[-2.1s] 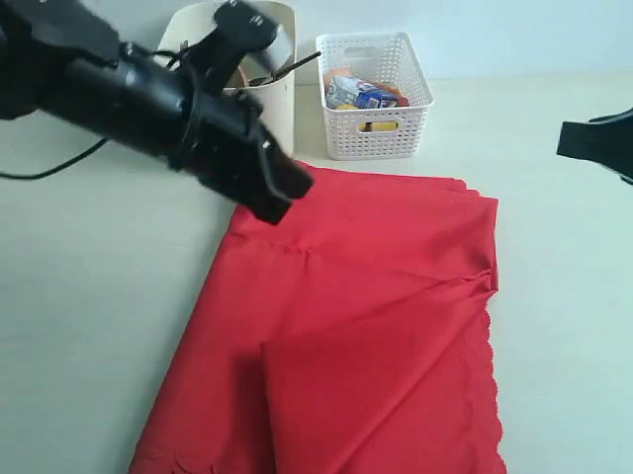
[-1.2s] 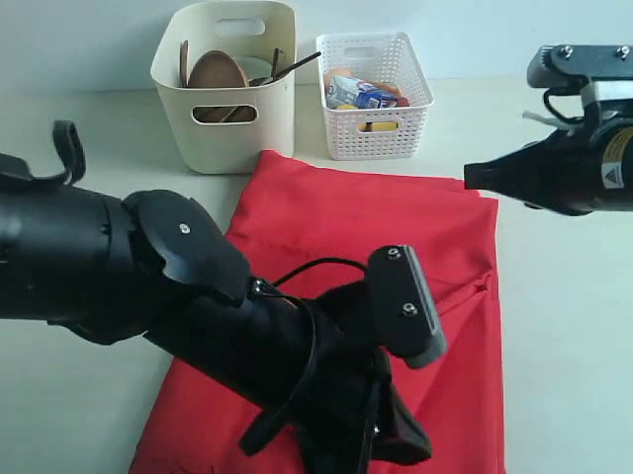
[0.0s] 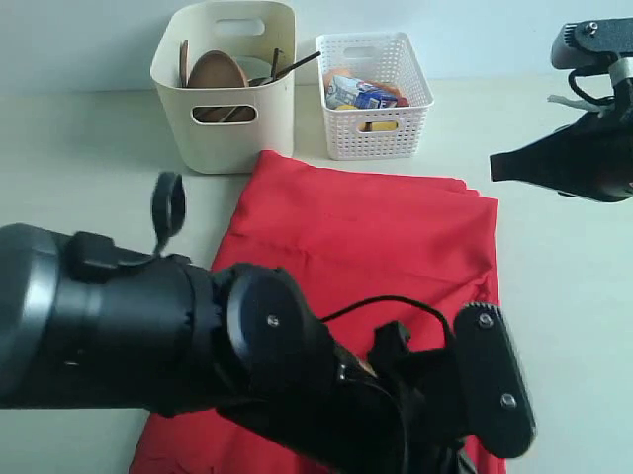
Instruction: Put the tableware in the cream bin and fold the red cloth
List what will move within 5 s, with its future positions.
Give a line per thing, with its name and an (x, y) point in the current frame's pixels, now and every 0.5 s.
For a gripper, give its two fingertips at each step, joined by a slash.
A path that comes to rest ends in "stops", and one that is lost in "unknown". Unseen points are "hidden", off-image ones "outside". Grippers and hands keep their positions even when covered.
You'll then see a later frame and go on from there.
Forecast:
red cloth: (350, 336) (360, 336) (386, 338) (386, 338) (386, 338) (386, 338) (443, 331) (525, 320) (542, 300) (544, 280) (548, 260)
robot's left gripper: outside (380, 377)/(380, 378) (548, 458)/(548, 460) (531, 361)/(531, 362) (321, 194)/(321, 195) (193, 168)/(194, 168) stops
robot's right gripper: (538, 165)/(538, 164) (538, 164)/(539, 164) (541, 167)/(541, 167) (546, 170)/(547, 170) (451, 222)/(451, 222) (381, 293)/(382, 293) (454, 280)/(455, 279) (588, 268)/(589, 268) (505, 261)/(506, 261) (529, 218)/(530, 218) (607, 177)/(608, 177)

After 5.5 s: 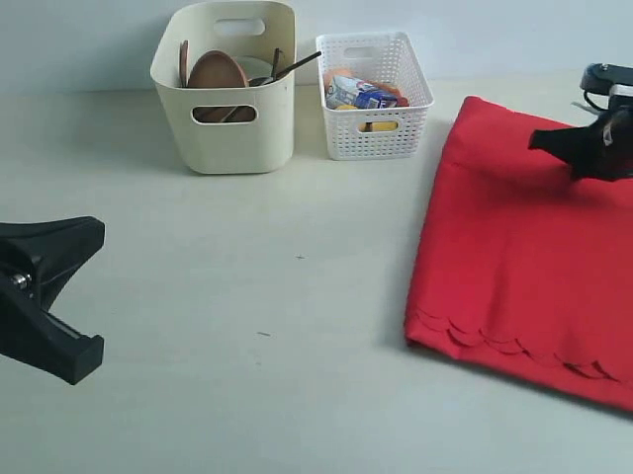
red cloth: (552, 241) (556, 219) (554, 205) (552, 199) (550, 194) (544, 179) (538, 164) stops
robot's left gripper: (200, 178)/(201, 178) (200, 178)/(201, 178) (203, 183)/(204, 184) (204, 183)/(205, 184) (204, 184)/(205, 184) (204, 185)/(206, 185) (208, 190)/(209, 191) (207, 188)/(208, 189) (141, 199)/(142, 199) (89, 171)/(90, 172) outside
robot's right gripper: (578, 171)/(578, 171) (612, 96)/(612, 96) (559, 156)/(560, 156) (590, 92)/(591, 92) (589, 179)/(590, 179) (579, 143)/(579, 143) (540, 167)/(540, 167) (533, 154)/(533, 154) (599, 54)/(599, 54) (597, 87)/(598, 87) (597, 87)/(598, 87)

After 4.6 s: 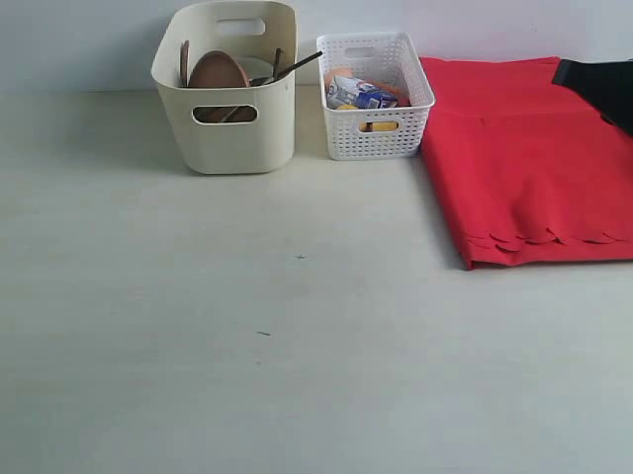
robot's left gripper: (86, 169)/(87, 170) outside outside outside outside stops
robot's right gripper: (597, 87)/(598, 87) (597, 87)/(598, 87) (596, 89)/(597, 90) (596, 90)/(597, 90) (596, 90)/(597, 90) (596, 90)/(597, 90) (596, 90)/(597, 90) (614, 117)/(615, 117) outside outside outside

